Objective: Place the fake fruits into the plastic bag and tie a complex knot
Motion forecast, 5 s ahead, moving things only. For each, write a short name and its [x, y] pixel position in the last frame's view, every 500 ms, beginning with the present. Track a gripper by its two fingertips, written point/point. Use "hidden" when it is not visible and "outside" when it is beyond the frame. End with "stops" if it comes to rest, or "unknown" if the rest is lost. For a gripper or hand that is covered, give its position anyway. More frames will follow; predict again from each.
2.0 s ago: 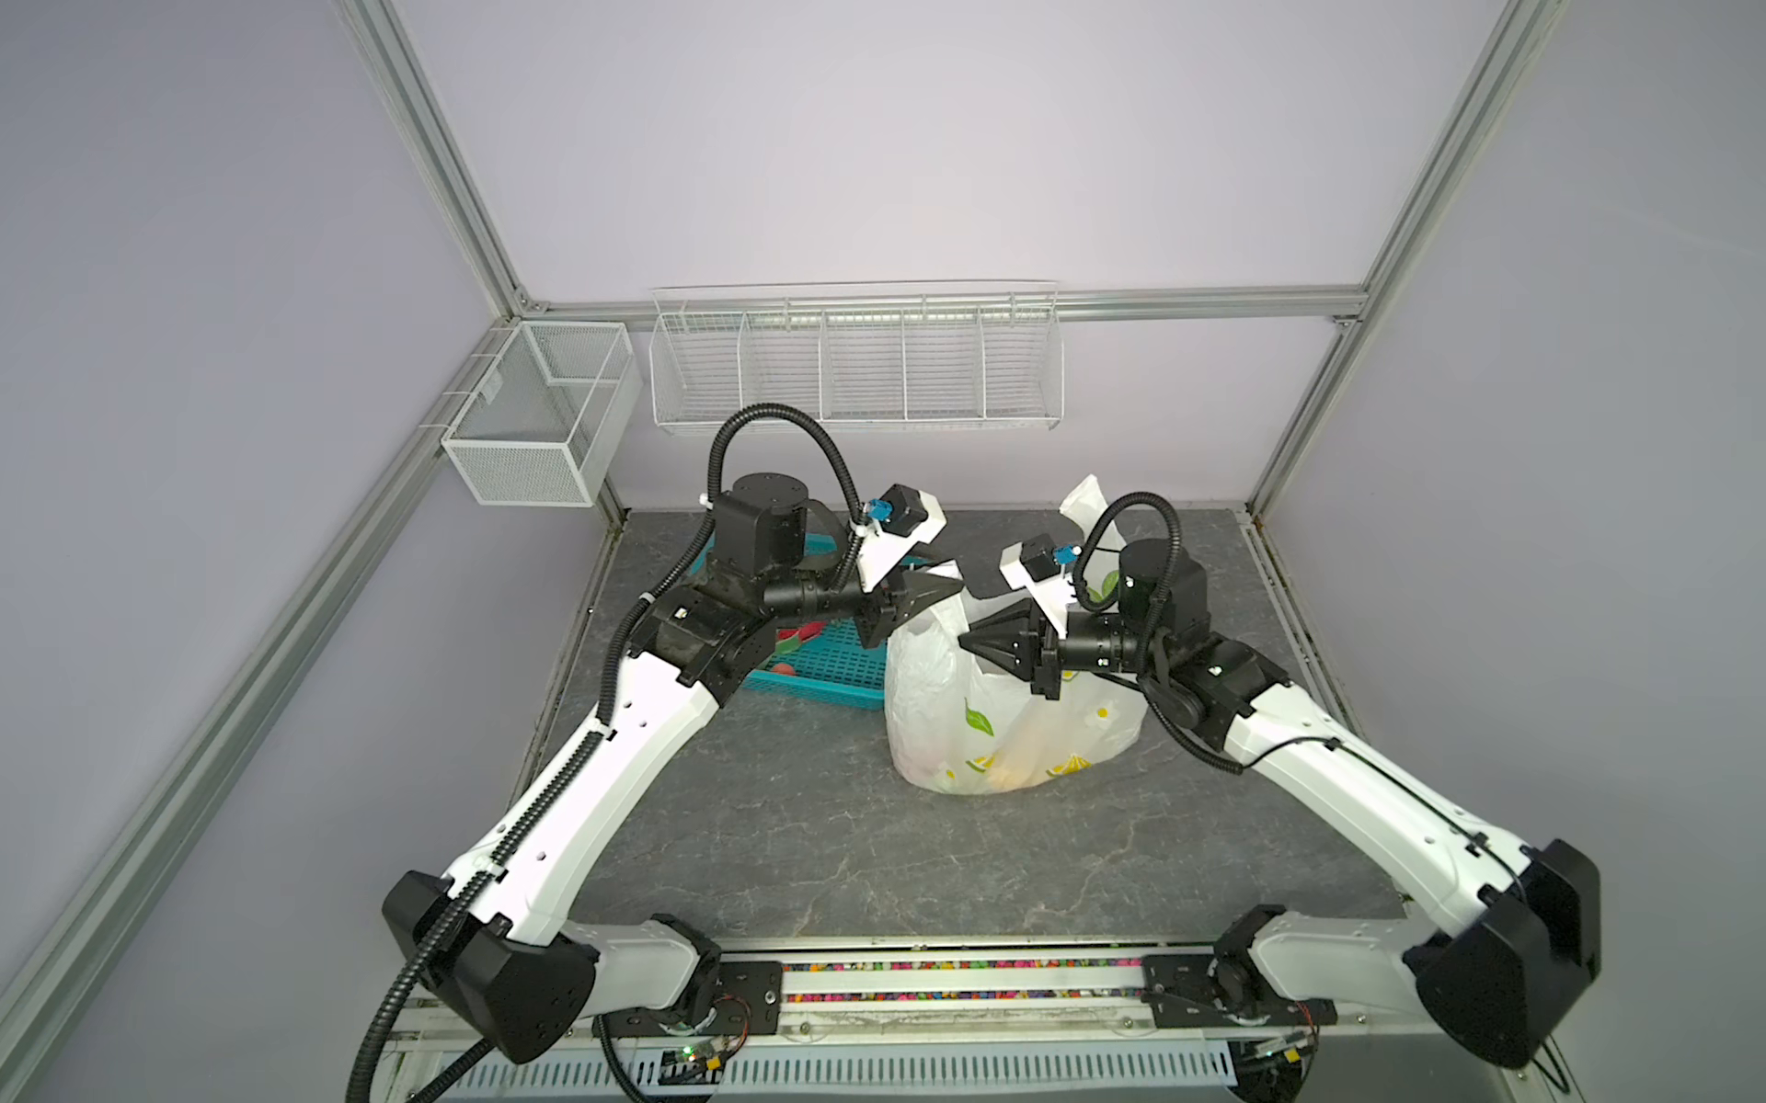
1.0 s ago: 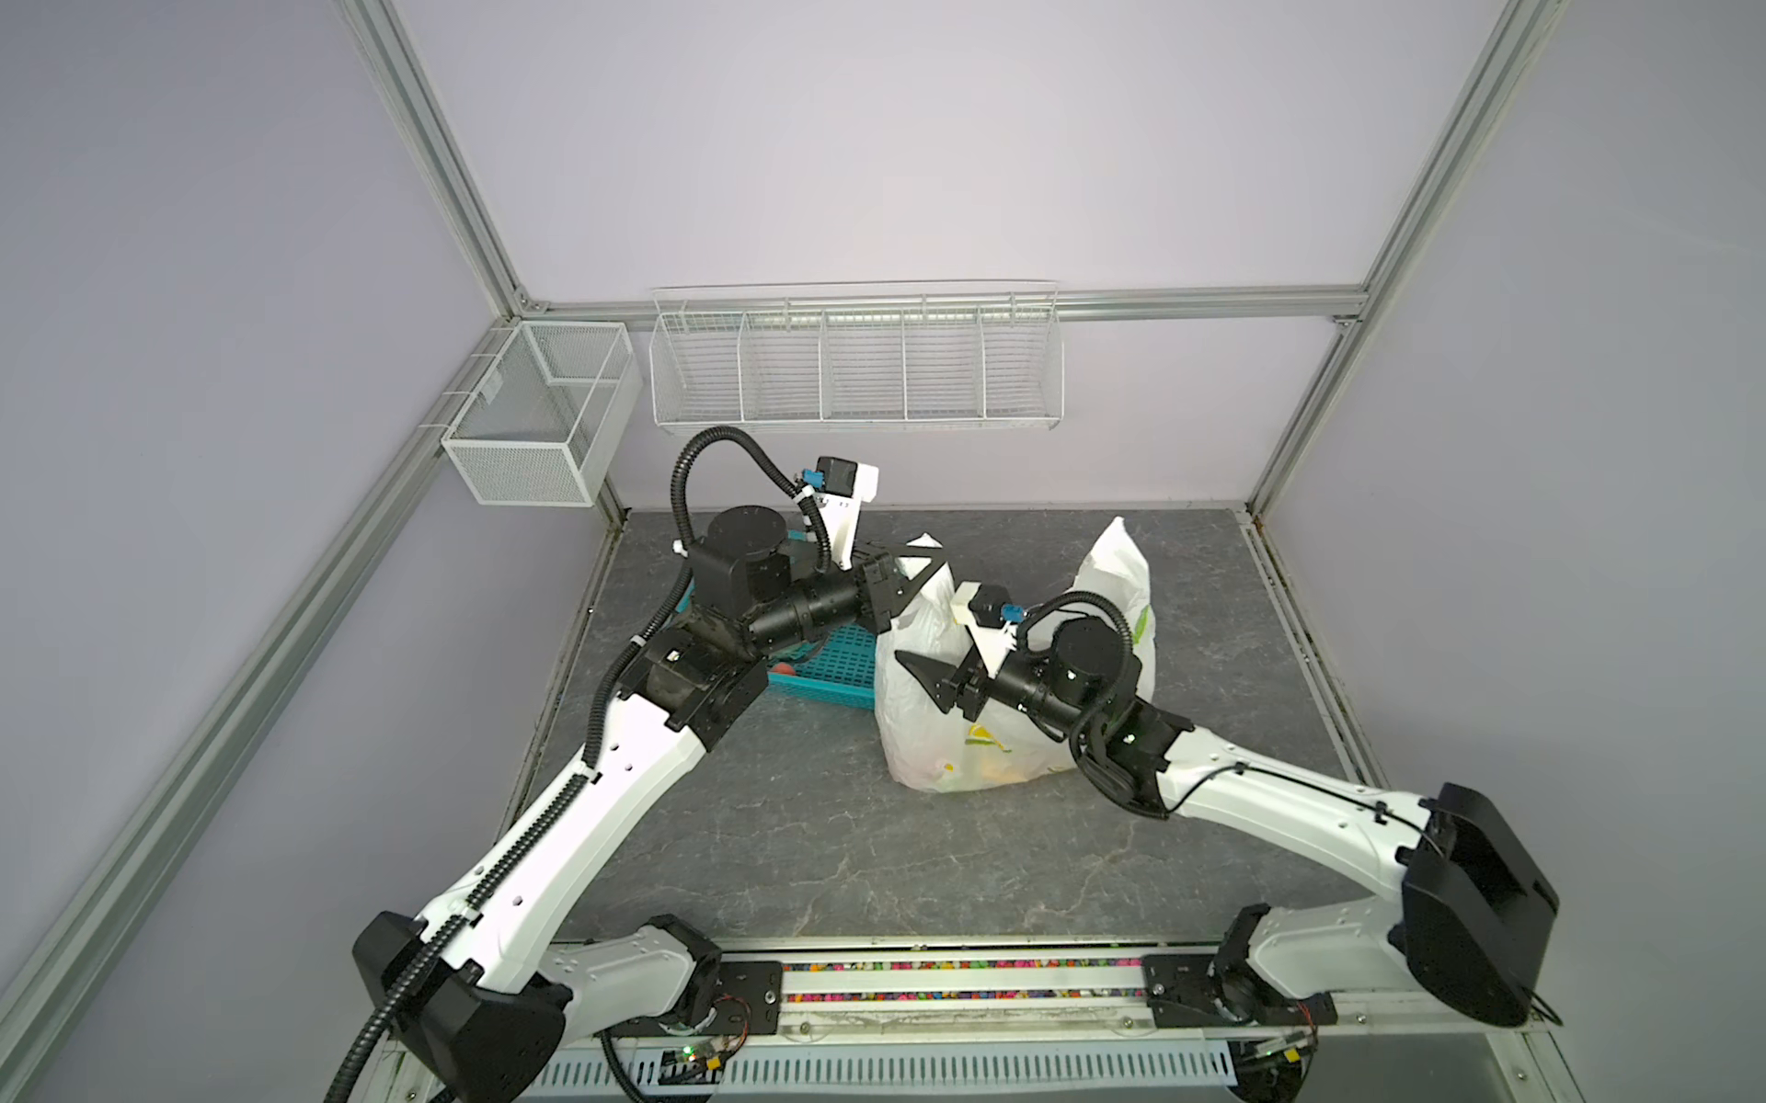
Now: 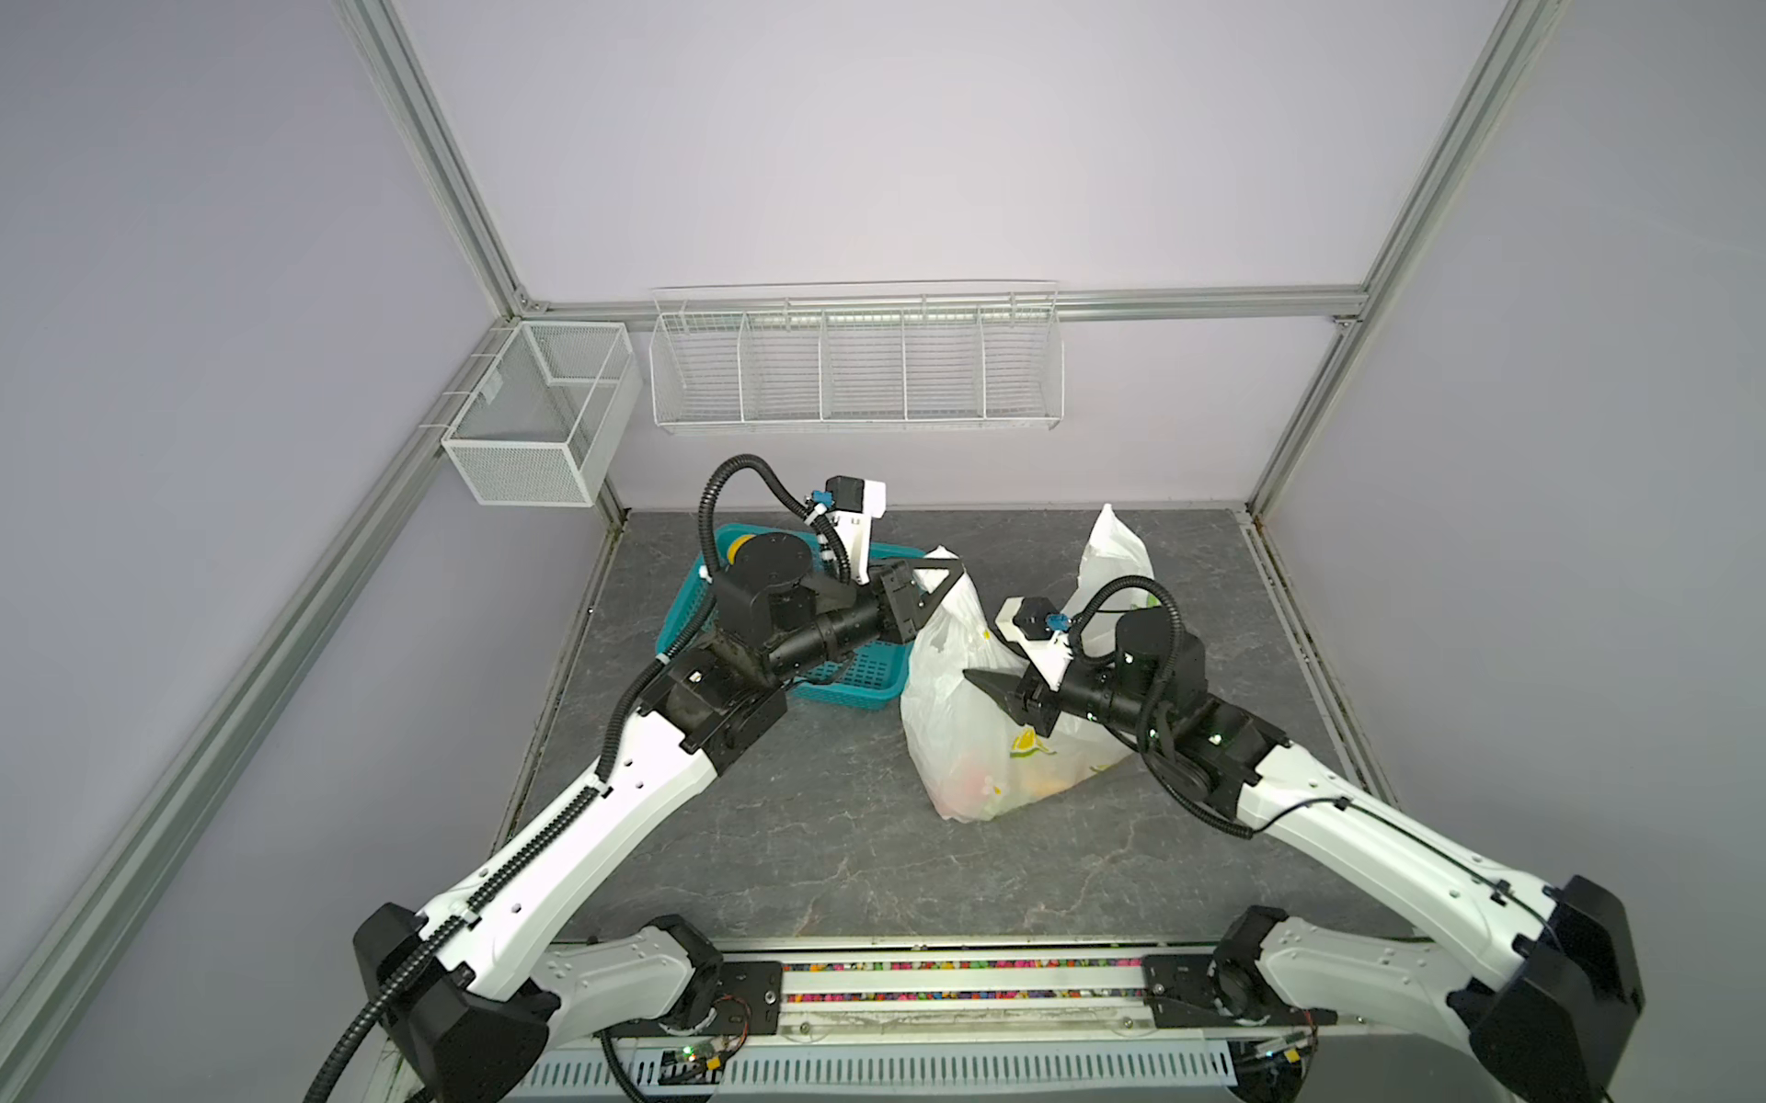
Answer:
robot's left gripper: [957, 567]/[958, 567] [955, 565]/[955, 565] [932, 568]/[933, 568] [925, 556]/[926, 556] [935, 560]/[936, 560] [930, 561]/[930, 561] [923, 561]/[923, 561] [917, 557]/[918, 557] [909, 551]/[910, 551] [910, 553]/[911, 552] [907, 533]/[908, 532]
robot's right gripper: [964, 672]/[983, 638] [905, 644]/[961, 590] [922, 613]/[974, 596] [938, 643]/[966, 632] [918, 642]/[962, 588] [898, 652]/[903, 615] [913, 650]/[920, 634] [891, 634]/[942, 590] [907, 593]/[953, 579] [930, 618]/[949, 613] [897, 641]/[963, 608]

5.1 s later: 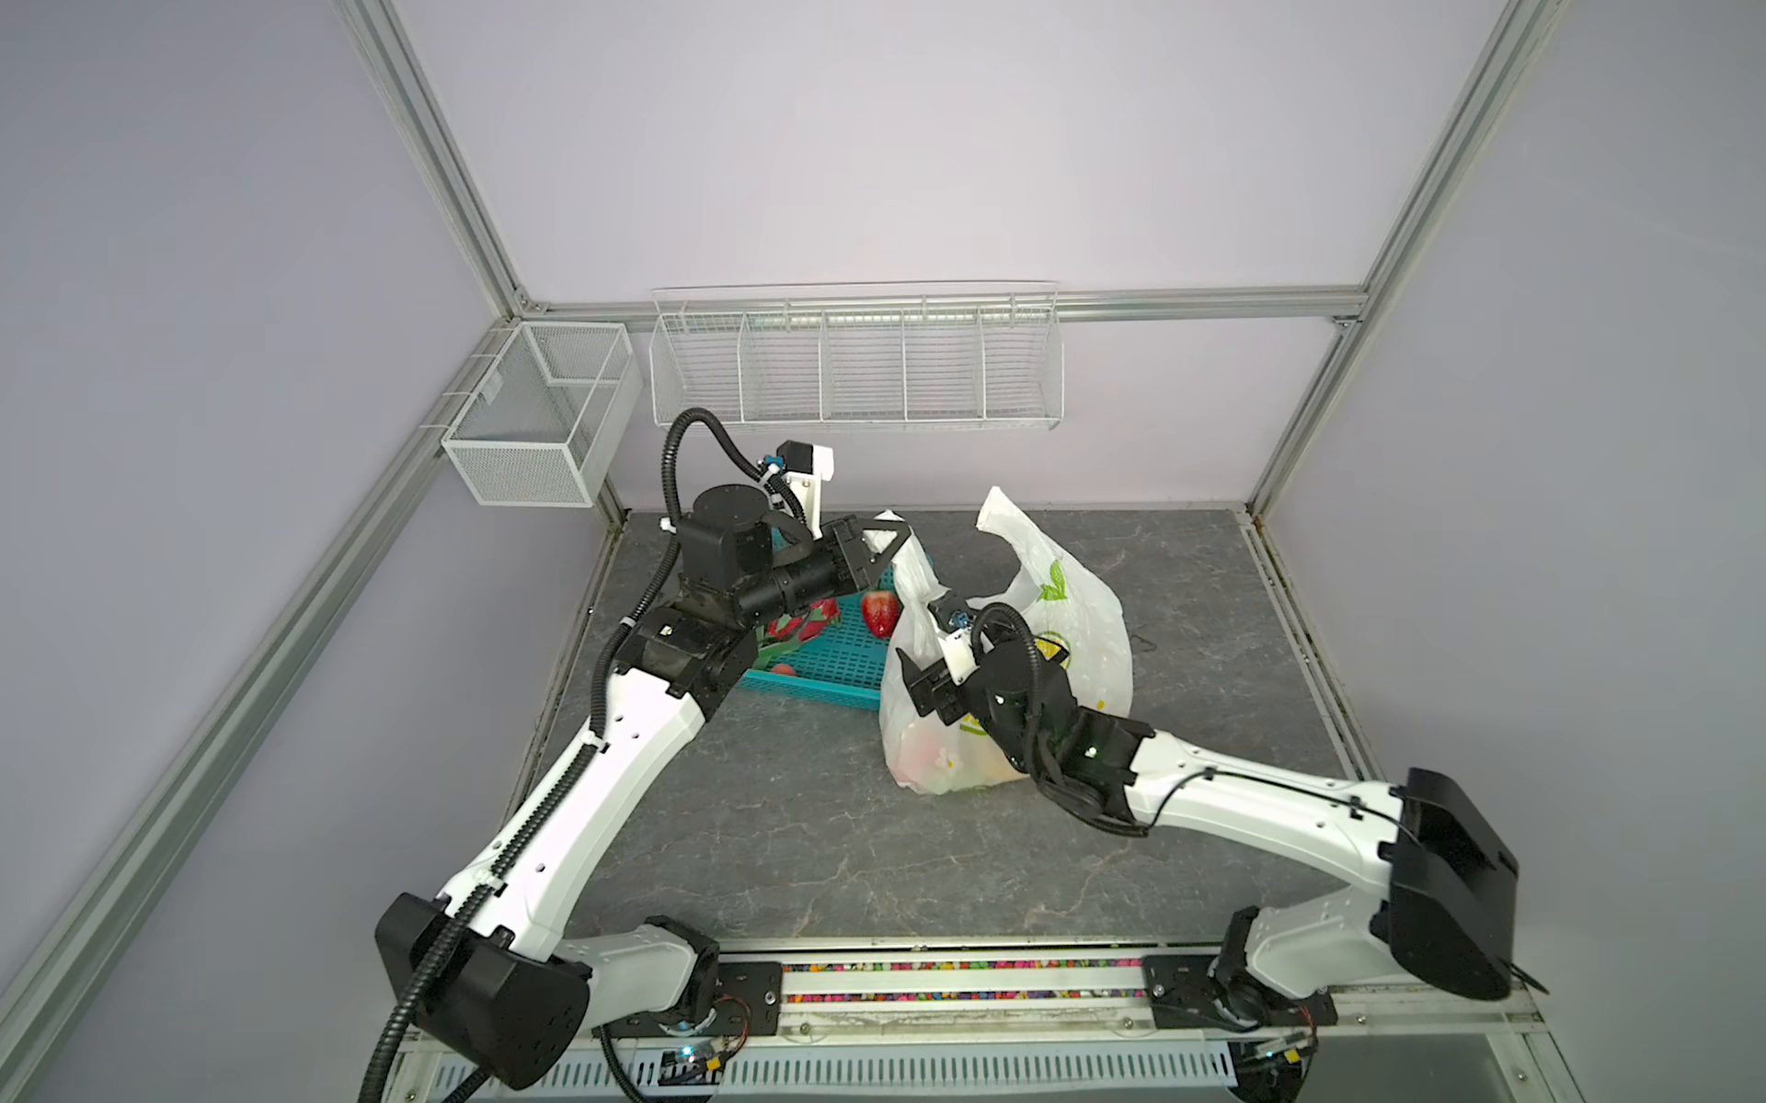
robot's left gripper: [906, 530]/[906, 530] [905, 534]/[906, 534] [905, 534]/[906, 534] [898, 533]/[902, 532] [805, 508]/[854, 503] [968, 540]/[1013, 565] [986, 539]/[1038, 554] [1035, 543]/[1042, 546] [1042, 559]/[1043, 559] stops
robot's right gripper: [901, 648]/[960, 611] [989, 624]/[1045, 581] [1010, 591]/[1063, 563] [1041, 576]/[1043, 575] [1072, 582]/[1073, 582] [1072, 591]/[1073, 591] [1081, 595]/[1081, 595] [1079, 597]/[1081, 597] [1042, 625]/[1090, 582] [1016, 630]/[1024, 614] [1004, 636]/[1047, 591]

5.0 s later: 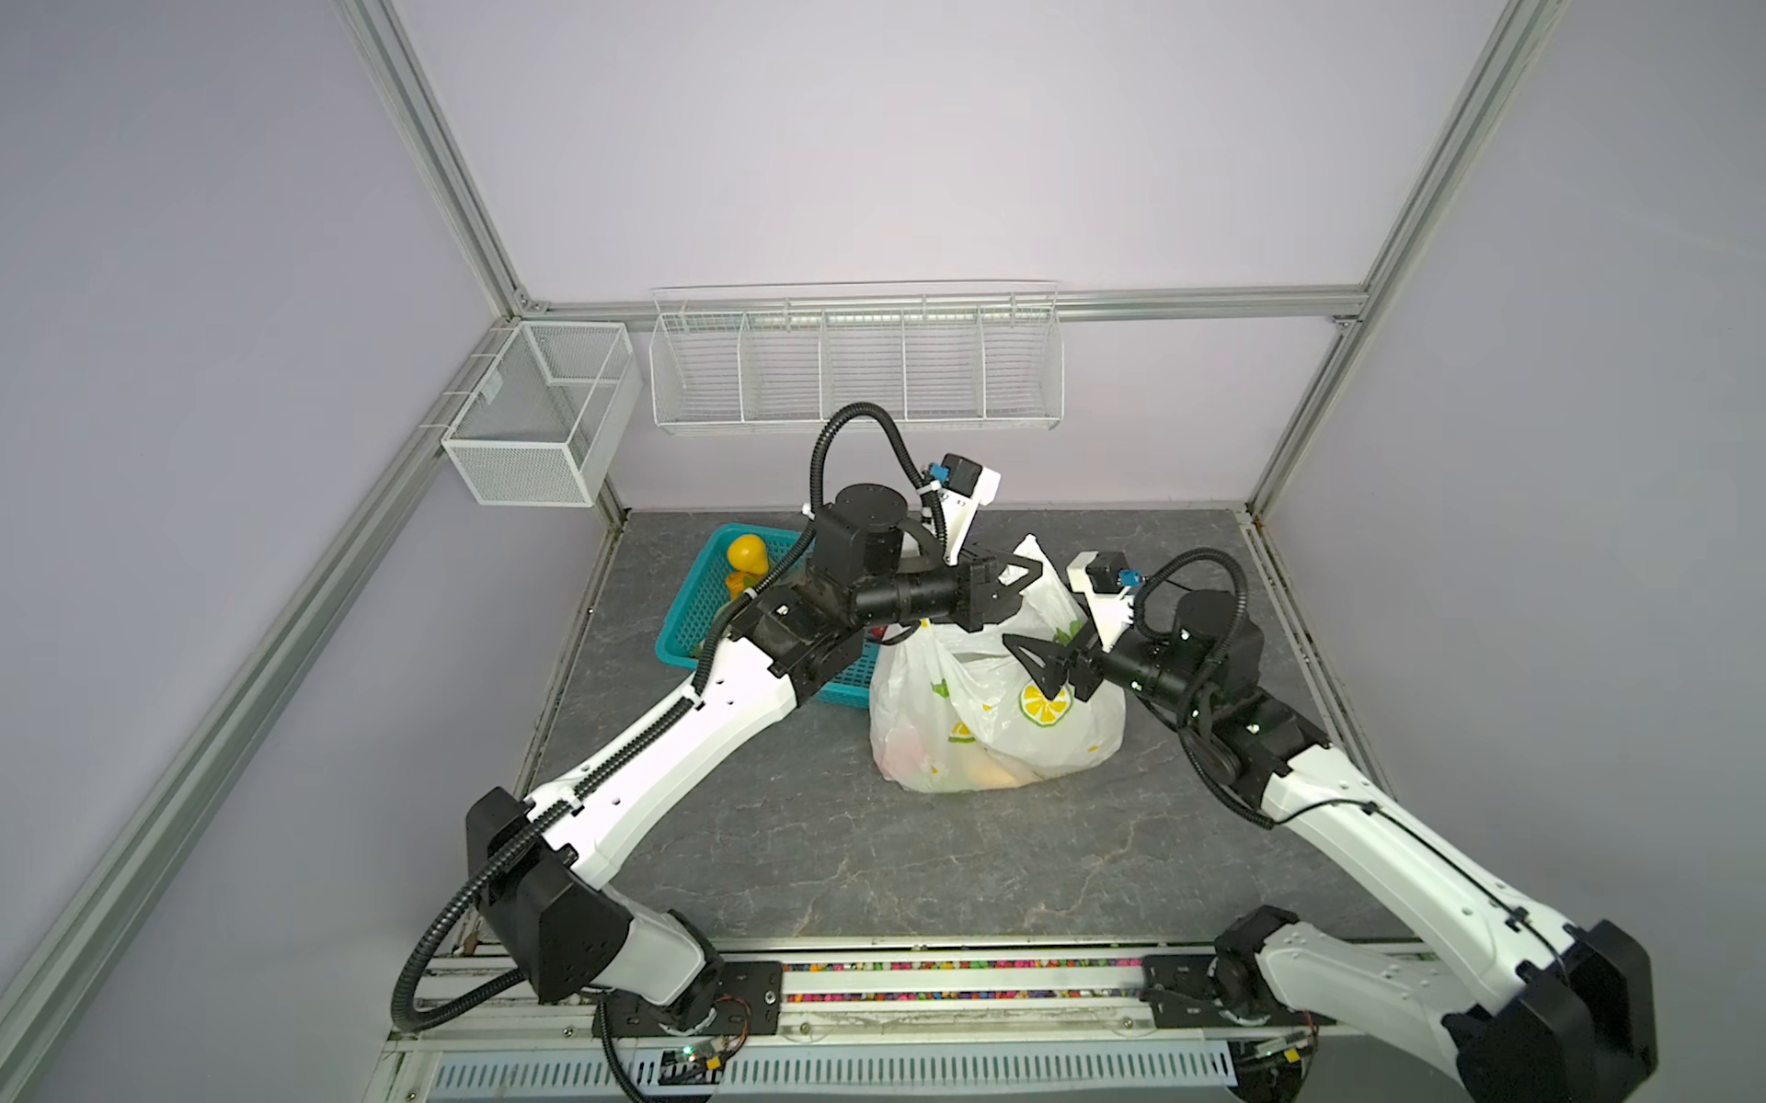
robot's left gripper: [1039, 570]/[1039, 570] [1036, 568]/[1037, 568] [1023, 579]/[1023, 579] [1013, 573]/[1014, 573] [1004, 558]/[1004, 558] [1013, 561]/[1013, 561] [1015, 562]/[1016, 563] [1010, 559]/[1011, 560] [1010, 559]/[1011, 560] [985, 549]/[1016, 562] [932, 584]/[966, 616]
robot's right gripper: [1004, 636]/[1047, 591] [1023, 583]/[1069, 575] [1038, 617]/[1054, 614] [1025, 621]/[1048, 614] [1008, 634]/[1048, 587] [1023, 626]/[1042, 574] [1025, 643]/[1025, 600] [1035, 644]/[1033, 598] [1031, 629]/[1030, 620] [1033, 614]/[1034, 613] [1040, 601]/[1040, 600]

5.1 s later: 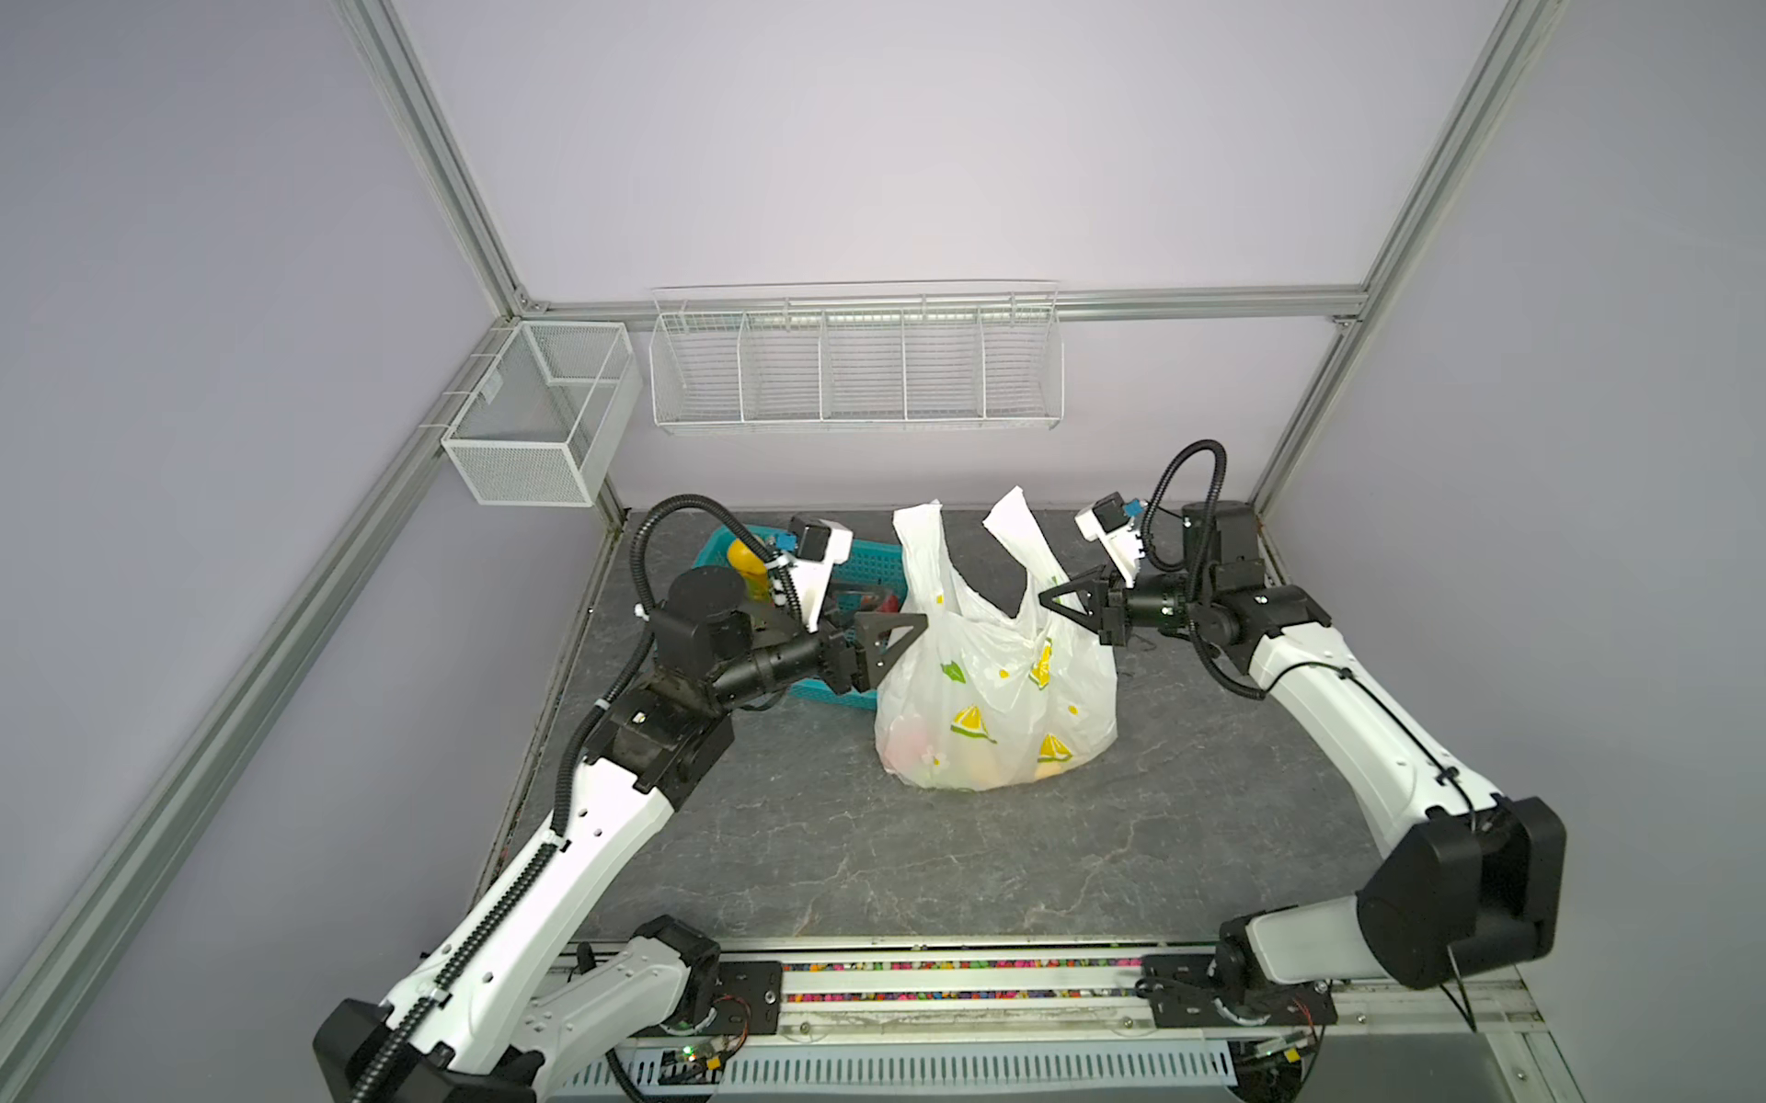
robot's left gripper: [889, 594]/[925, 620] [883, 584]/[919, 619] [914, 573]/[933, 605] [932, 554]/[945, 586] [939, 544]/[955, 587] [924, 539]/[943, 582] [941, 544]/[947, 560] [968, 582]/[968, 583] [993, 605]/[993, 606] stops

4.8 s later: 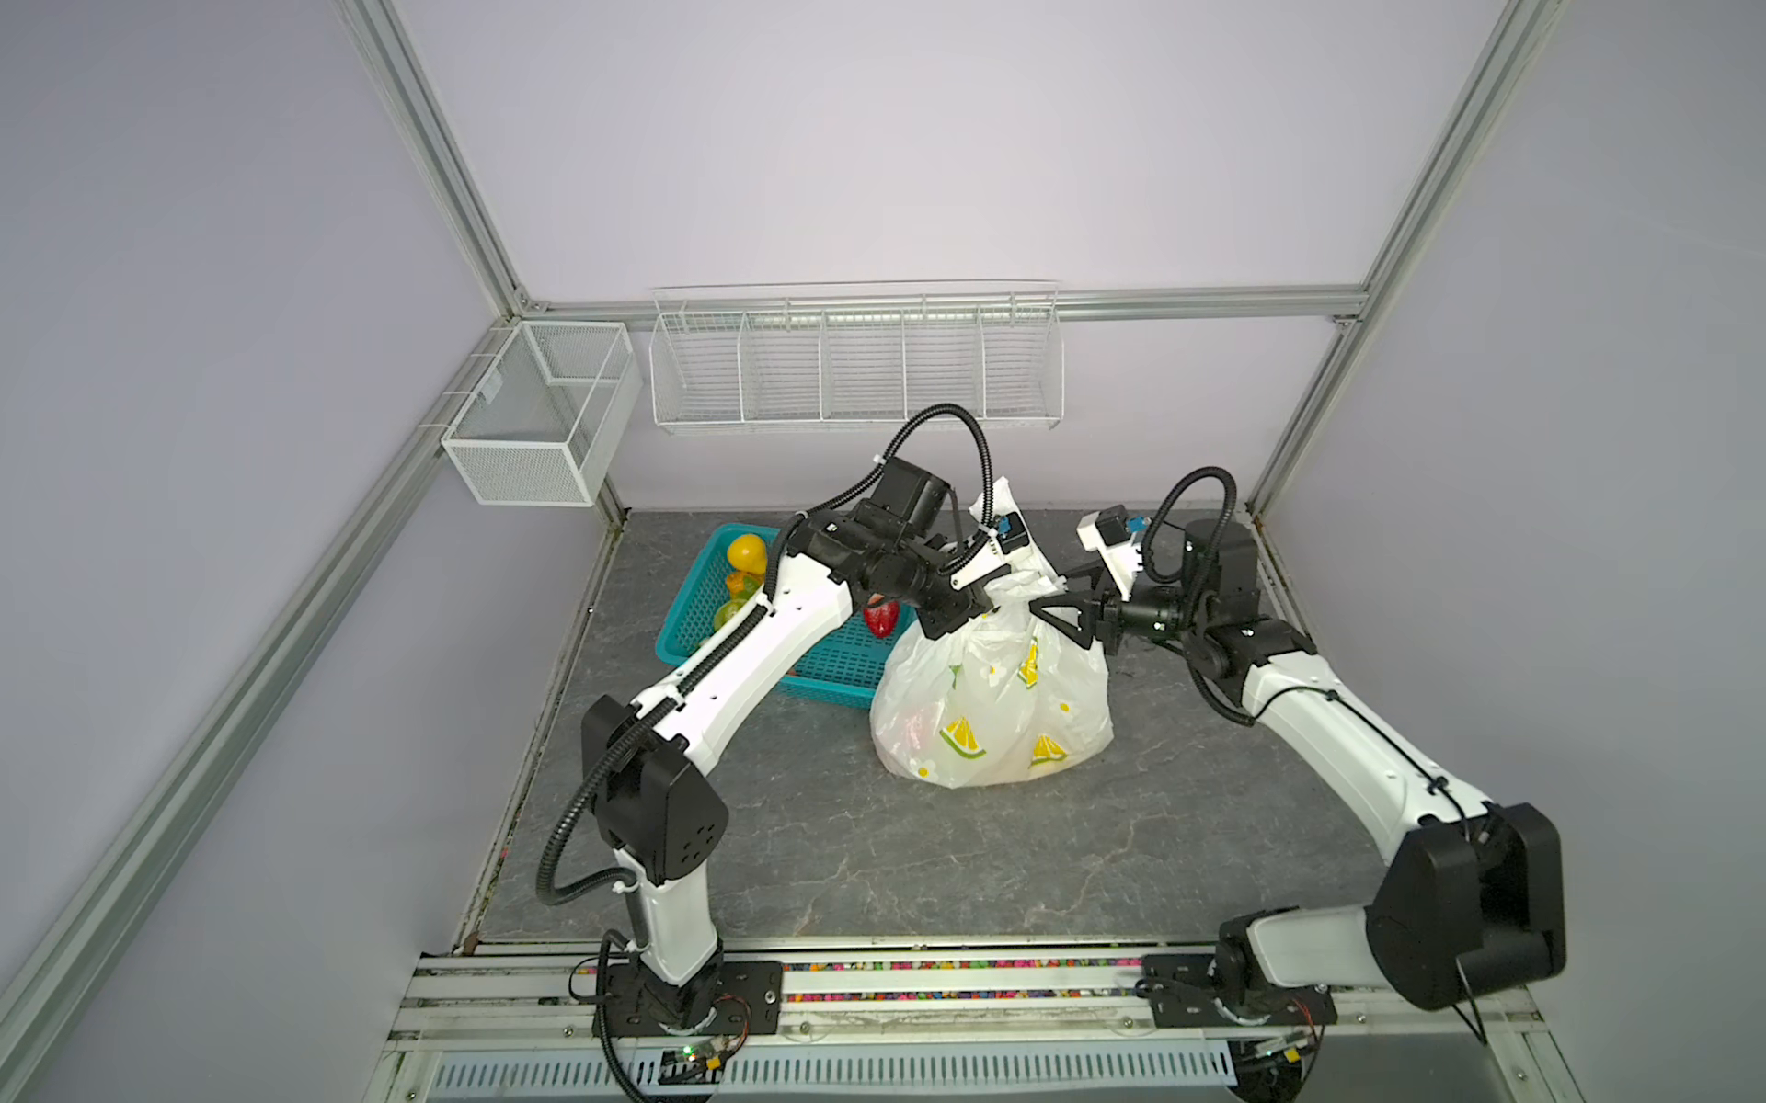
robot's left gripper: [990, 608]/[991, 609] [995, 612]/[995, 613] [980, 595]/[994, 626] [965, 536]/[994, 579] [1007, 535]/[1013, 545] [994, 601]/[994, 601] [991, 587]/[996, 594] [1006, 599]/[1012, 608] [1016, 618]/[1020, 626] stops

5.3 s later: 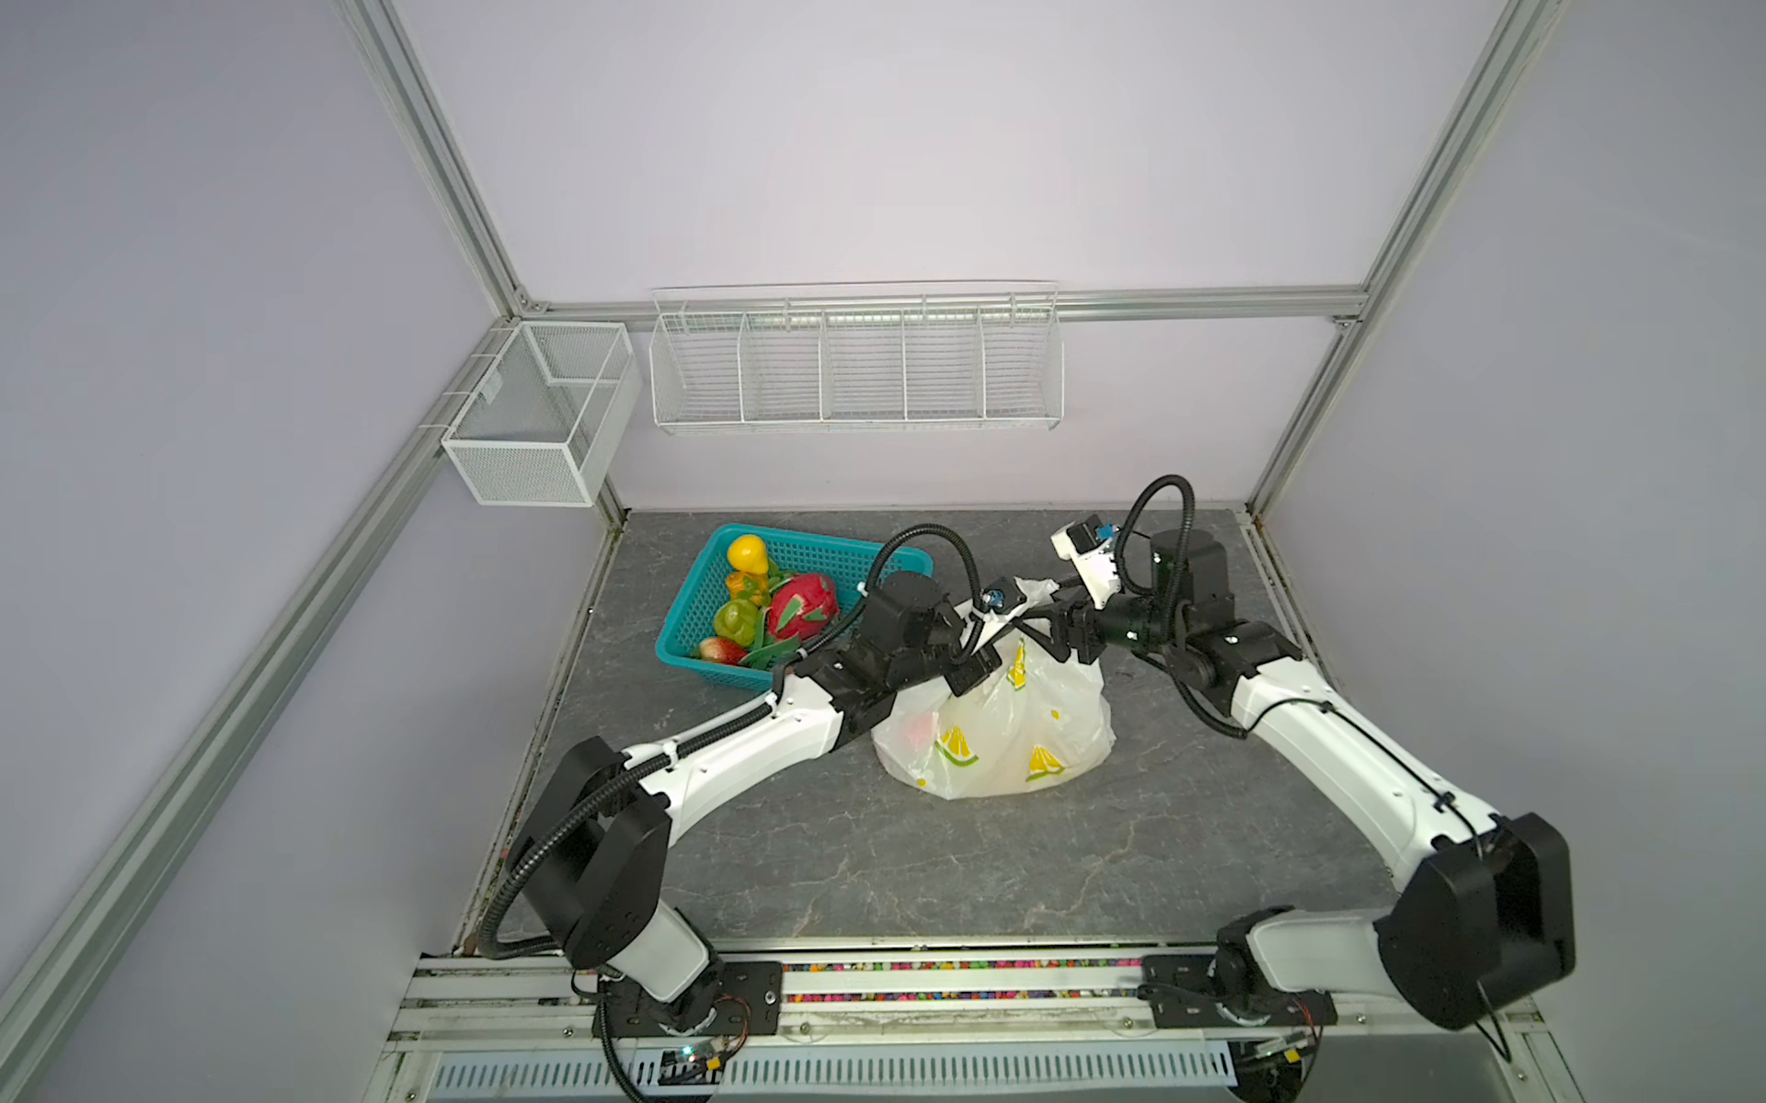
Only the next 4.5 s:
robot's left gripper: [1011, 627]/[1011, 627] [1012, 631]/[1013, 632] [989, 627]/[1006, 659] [944, 598]/[973, 645] [961, 606]/[981, 641] [975, 620]/[975, 621] [983, 621]/[984, 622] [967, 597]/[1000, 627] [986, 600]/[1007, 622] [998, 610]/[999, 610]
robot's right gripper: [1013, 618]/[1038, 596] [1002, 608]/[1018, 595] stops

